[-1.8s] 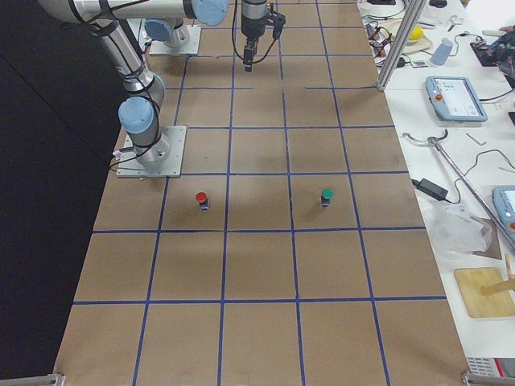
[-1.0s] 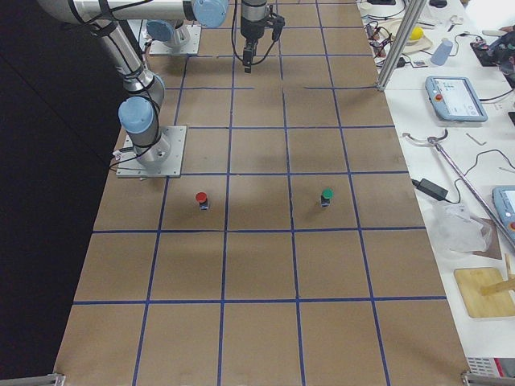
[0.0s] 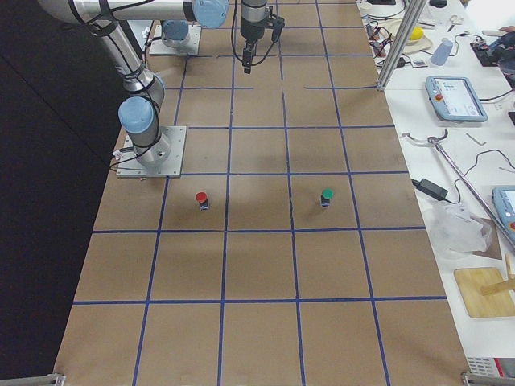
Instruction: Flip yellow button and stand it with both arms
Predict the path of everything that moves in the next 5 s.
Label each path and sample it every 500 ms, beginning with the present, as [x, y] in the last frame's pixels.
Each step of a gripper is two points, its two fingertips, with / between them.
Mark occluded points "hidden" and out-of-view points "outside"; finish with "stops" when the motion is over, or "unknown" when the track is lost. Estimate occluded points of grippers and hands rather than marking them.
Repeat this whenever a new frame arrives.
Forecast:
robot's left gripper: outside outside [277, 2]/[263, 5] [272, 8]/[258, 10] [270, 9]/[258, 10] [267, 8]/[258, 9] [267, 8]/[261, 9] [269, 23]/[263, 23] [266, 36]/[261, 33] [270, 45]/[265, 40] [272, 54]/[267, 47]
robot's right gripper: [253, 57]/[248, 73] [253, 56]/[247, 72] [252, 56]/[247, 72] [252, 56]/[247, 72] [252, 57]/[246, 73] [251, 58]/[246, 74] [252, 58]/[246, 74] [254, 55]/[248, 72] [270, 37]/[260, 58] [280, 33]/[267, 54] [283, 36]/[267, 55]

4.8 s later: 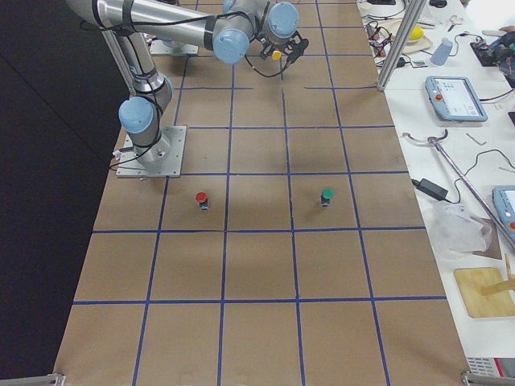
yellow push button: [276, 55] hidden hidden hidden hidden hidden hidden hidden hidden [267, 101] [269, 129]
robot's left gripper: [272, 52]/[268, 46] [269, 54]/[264, 46] [267, 53]/[262, 45] [266, 53]/[261, 45] [266, 52]/[260, 44] [265, 51]/[260, 43] [266, 51]/[260, 42] [269, 52]/[256, 32] [266, 51]/[253, 32] [264, 38]/[250, 24] [263, 16]/[250, 10]
robot's right gripper: [283, 33]/[267, 53] [282, 41]/[265, 59] [279, 45]/[262, 62] [277, 43]/[262, 59] [279, 44]/[266, 57] [276, 47]/[268, 54] [277, 46]/[269, 53] [280, 45]/[272, 53] [287, 53]/[279, 62] [281, 82]/[277, 93] [274, 120]/[277, 131]

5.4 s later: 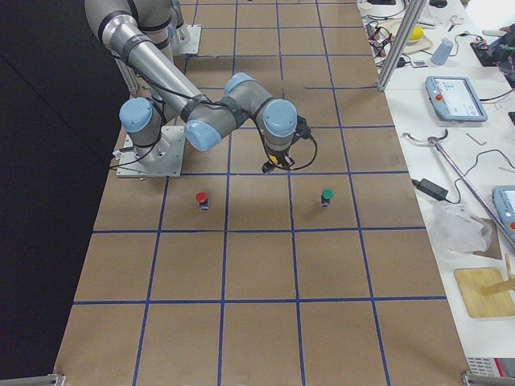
yellow push button: [271, 163] [270, 187] [268, 192] stops
robot's left gripper: [261, 0]/[253, 2] outside/[267, 1] outside outside stops
robot's right gripper: [272, 152]/[279, 161] [268, 176]/[278, 182] [266, 190]/[276, 195] [265, 187]/[275, 191] [263, 185]/[273, 189] [260, 184]/[275, 190] [260, 176]/[281, 188] [262, 147]/[278, 166] [262, 99]/[266, 120] [258, 64]/[254, 82] [254, 55]/[248, 70]

